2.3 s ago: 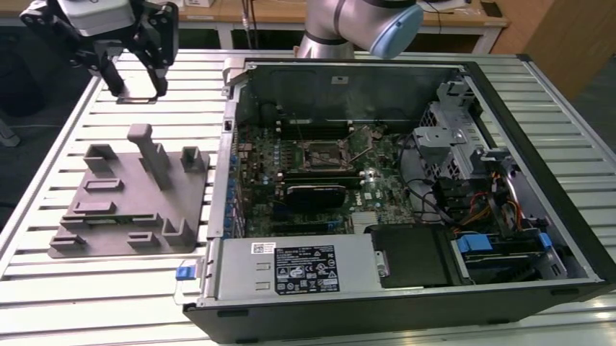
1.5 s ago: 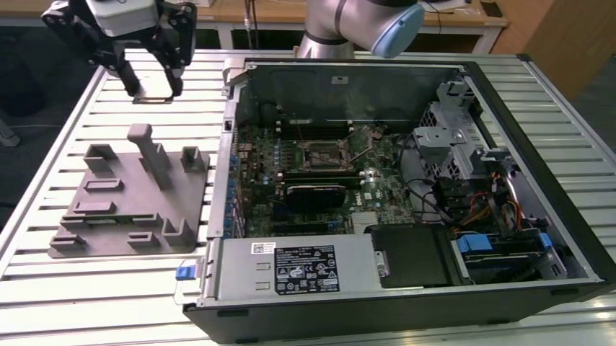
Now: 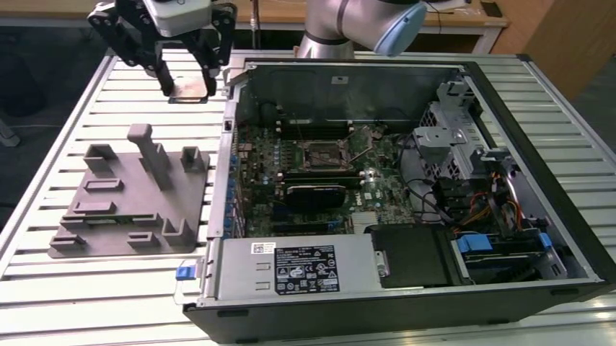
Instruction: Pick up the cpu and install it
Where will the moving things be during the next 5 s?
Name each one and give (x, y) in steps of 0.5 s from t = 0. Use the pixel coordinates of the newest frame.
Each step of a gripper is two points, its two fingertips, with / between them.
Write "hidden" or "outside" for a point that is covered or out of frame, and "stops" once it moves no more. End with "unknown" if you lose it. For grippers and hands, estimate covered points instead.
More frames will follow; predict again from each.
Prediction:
square silver CPU chip: (189, 89) (199, 89) (209, 89) (218, 89) (226, 89) (235, 88) (244, 88) (254, 88) (262, 88) (270, 89) (277, 89)
gripper: (213, 97)/(177, 97) (222, 97)/(186, 97) (232, 97)/(196, 97) (241, 97)/(205, 97) (249, 97)/(214, 97) (257, 97)/(222, 97) (265, 97)/(230, 97) (274, 97)/(239, 97) (282, 97)/(247, 97) (289, 97)/(254, 97) (296, 97)/(261, 97)

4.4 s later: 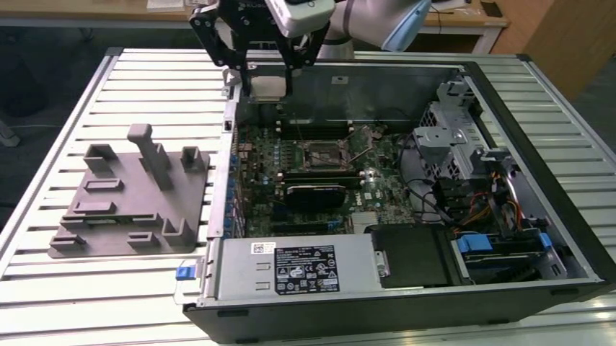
square silver CPU chip: (269, 88) (275, 89) (281, 92) (285, 96) (289, 101) (293, 106) (297, 111) (301, 116) (305, 120) (310, 124) (315, 127)
gripper: (288, 97)/(253, 97) (295, 97)/(260, 97) (301, 99)/(266, 99) (303, 104)/(269, 104) (306, 109)/(272, 109) (309, 114)/(276, 114) (312, 119)/(280, 119) (317, 123)/(286, 123) (322, 126)/(291, 126) (326, 130)/(296, 130) (331, 133)/(301, 133)

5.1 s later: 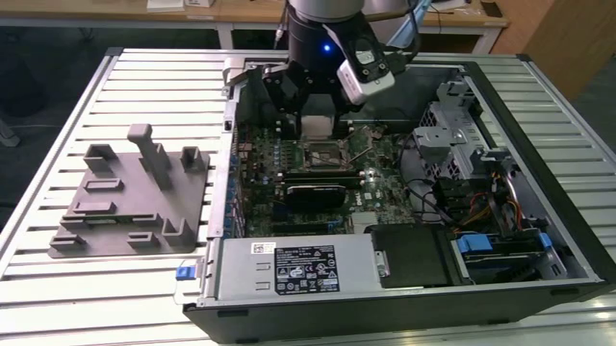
square silver CPU chip: (316, 128) (319, 131) (322, 134) (326, 137) stops
gripper: (331, 134)/(302, 134) (335, 137)/(306, 137) (338, 140)/(309, 140) (340, 143)/(312, 143) stops

